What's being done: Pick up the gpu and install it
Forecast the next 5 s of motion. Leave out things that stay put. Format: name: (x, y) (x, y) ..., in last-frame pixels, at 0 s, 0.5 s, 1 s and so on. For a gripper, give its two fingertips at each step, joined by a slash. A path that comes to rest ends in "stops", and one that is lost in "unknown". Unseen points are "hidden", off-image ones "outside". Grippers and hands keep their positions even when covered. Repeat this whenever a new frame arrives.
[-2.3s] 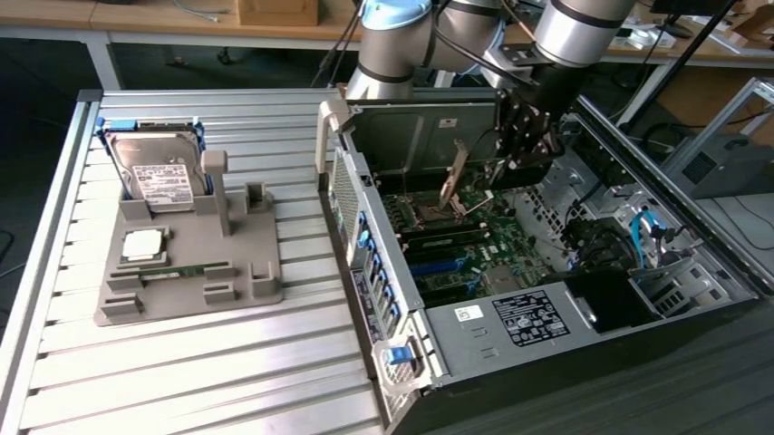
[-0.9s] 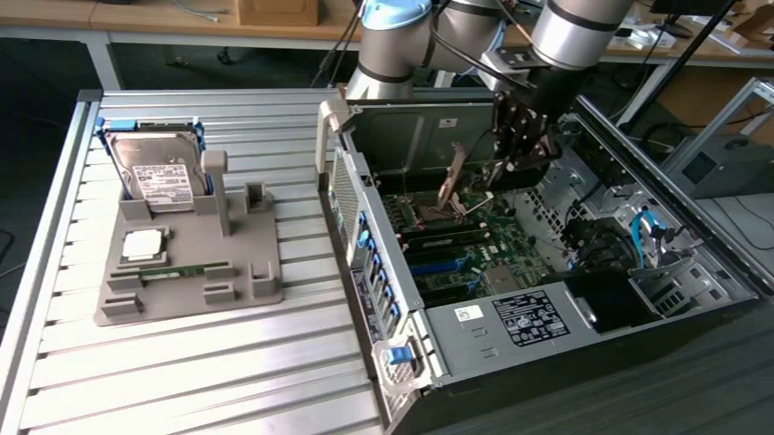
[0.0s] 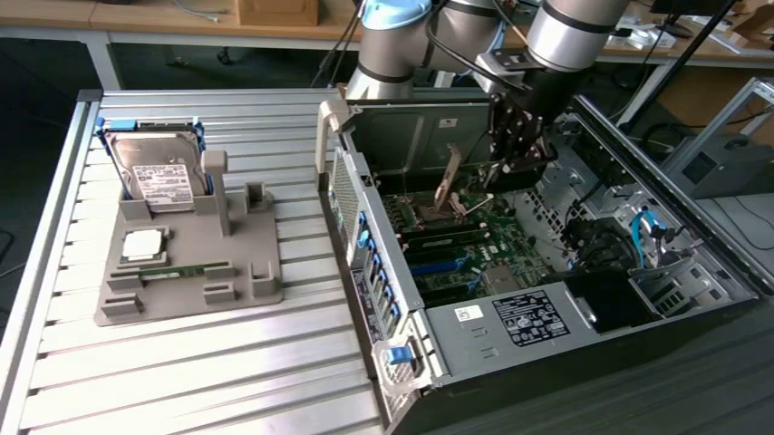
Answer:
graphics card with metal bracket: (487, 180) (485, 181) (483, 182) (481, 182) (480, 183) (478, 184) (476, 185) (475, 185) stops
gripper: (493, 169)/(499, 178) (491, 170)/(496, 178) (489, 170)/(494, 179) (487, 171)/(493, 180) (486, 171)/(491, 180) (484, 172)/(490, 181) (482, 173)/(487, 182) (480, 174)/(486, 183) stops

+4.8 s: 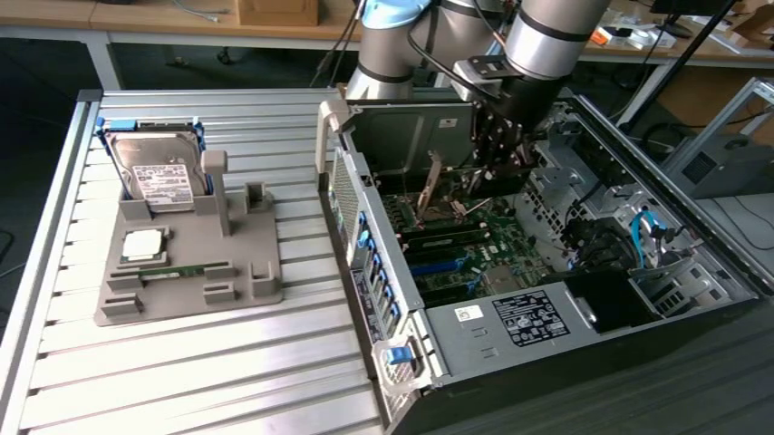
graphics card with metal bracket: (470, 187) (468, 188) (466, 188) (464, 188) (463, 189) (461, 190) (459, 191) (454, 193) (451, 194) stops
gripper: (476, 175)/(481, 184) (474, 176)/(479, 185) (472, 176)/(478, 185) (471, 177)/(476, 186) (469, 177)/(474, 186) (468, 178)/(473, 187) (464, 179)/(469, 188) (459, 181)/(464, 190) (457, 181)/(462, 190) stops

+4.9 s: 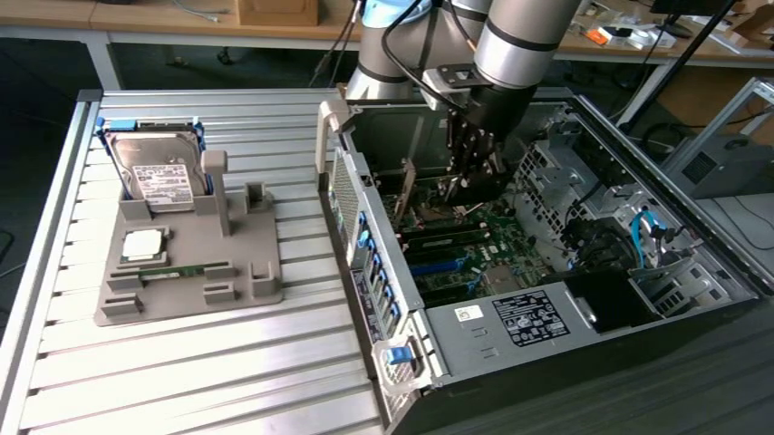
gripper: (454, 182)/(458, 191) (452, 183)/(457, 192) (451, 184)/(456, 193) (449, 184)/(454, 193) (448, 185)/(452, 194) (447, 185)/(451, 195) (445, 186)/(449, 195) stops

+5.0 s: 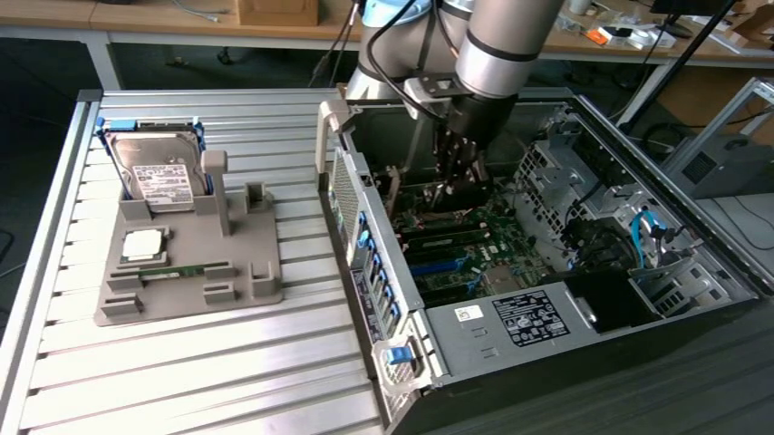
graphics card with metal bracket: (435, 203) (435, 204) (434, 206) (434, 209) (434, 210) (435, 212) (435, 214) (435, 215) stops
gripper: (440, 189)/(444, 198) (438, 190)/(442, 199) (438, 193)/(443, 202) (439, 196)/(443, 205) (440, 197)/(444, 207) (440, 199)/(445, 209) (441, 201)/(445, 210) (441, 202)/(446, 212) stops

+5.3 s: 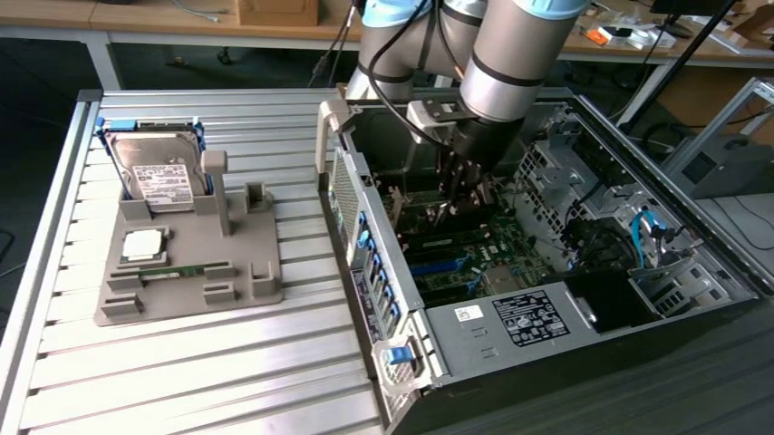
graphics card with metal bracket: (437, 221) (437, 222) (437, 224) (437, 226) (437, 228) (438, 230) (438, 231) (438, 231) (439, 233) stops
gripper: (443, 208)/(447, 218) (443, 209)/(447, 219) (441, 211)/(445, 221) (441, 213)/(446, 223) (443, 218)/(448, 228) (444, 220)/(449, 230) stops

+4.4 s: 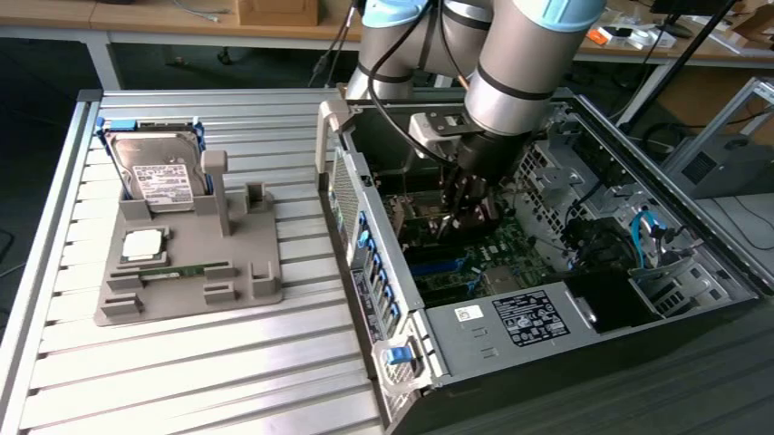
gripper: (446, 220)/(450, 230) (445, 224)/(450, 234) (445, 227)/(450, 237) (445, 230)/(450, 240) (445, 232)/(450, 243) (444, 234)/(449, 245) stops

